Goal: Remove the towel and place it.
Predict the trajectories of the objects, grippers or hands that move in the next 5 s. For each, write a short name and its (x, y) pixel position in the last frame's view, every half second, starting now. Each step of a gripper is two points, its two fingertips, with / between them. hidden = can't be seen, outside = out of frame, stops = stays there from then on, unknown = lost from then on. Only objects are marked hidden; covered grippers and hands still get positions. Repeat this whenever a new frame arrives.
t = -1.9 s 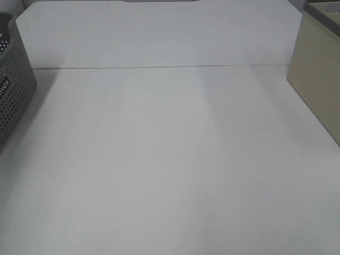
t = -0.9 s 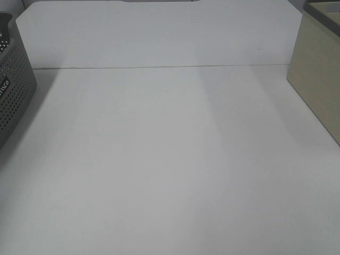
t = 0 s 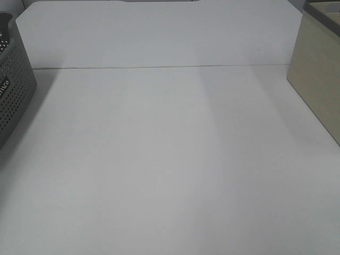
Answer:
blue towel: hidden hidden hidden hidden hidden hidden (37, 36) (56, 42) (65, 45) (72, 47) (75, 48)
right gripper: outside outside outside outside outside outside outside outside outside (202, 86)/(212, 62) (160, 80)/(170, 61)

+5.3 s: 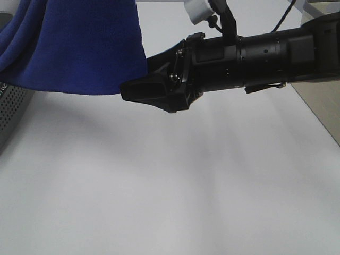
blue towel: (75, 49) (77, 53) (83, 51) (138, 61) (194, 75) (189, 71) (182, 68) (175, 74) (171, 76) (171, 76) (154, 33)
right gripper: (121, 91)/(133, 70) (111, 69)/(119, 58) (123, 68)/(127, 63) (174, 71)/(173, 66) outside outside outside outside outside outside outside

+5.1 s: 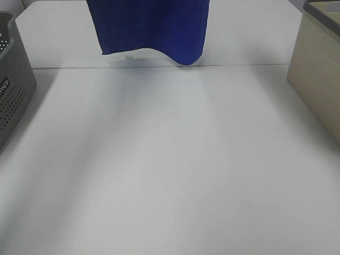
blue towel: (151, 27) (156, 40) (159, 55) (158, 83) (160, 115) (162, 139) (164, 124) (170, 122) (172, 119) (171, 93) (166, 36)
left gripper: outside outside (81, 15)/(85, 14) (62, 80)/(66, 78) (47, 159)/(52, 156) (46, 226)/(51, 222) (14, 174)/(20, 168) outside outside outside outside
right gripper: outside outside (223, 31)/(226, 32) (245, 81)/(249, 82) (255, 139)/(260, 141) (272, 166)/(277, 169) (309, 81)/(314, 86) outside outside outside outside

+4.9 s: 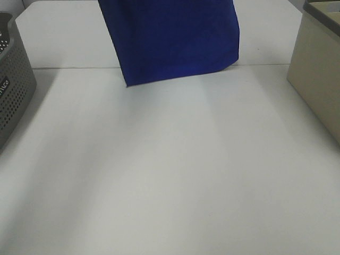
blue towel: (171, 37) (154, 34) (163, 54) (160, 91) (164, 133) (166, 151) (167, 169) (168, 178) (169, 179) (169, 179) (163, 180)
left gripper: outside outside outside (44, 102)/(49, 99) (24, 177)/(30, 173) outside outside outside outside outside outside
right gripper: outside outside outside (262, 93)/(267, 95) (273, 166)/(278, 168) (276, 201)/(282, 203) (280, 236)/(285, 237) (282, 254)/(287, 254) outside outside outside

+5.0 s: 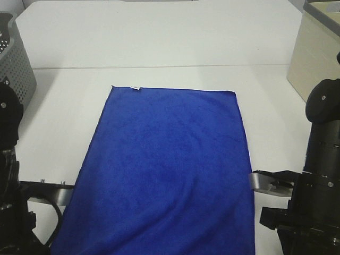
left gripper: outside outside (51, 206)/(83, 217) (45, 124)/(77, 127) (57, 93)/(86, 91) (77, 90)/(100, 85) (88, 95)/(110, 89) (93, 98)/(114, 93) (96, 98)/(117, 92) (102, 97)/(121, 91) (111, 98)/(130, 93)
right gripper: outside outside (258, 205)/(283, 206) (260, 100)/(283, 103) (250, 73)/(269, 77) (238, 85)/(253, 90) (235, 96)/(250, 100) (232, 95)/(250, 101) (229, 92)/(251, 99) (226, 92)/(248, 99) (215, 91)/(234, 95)

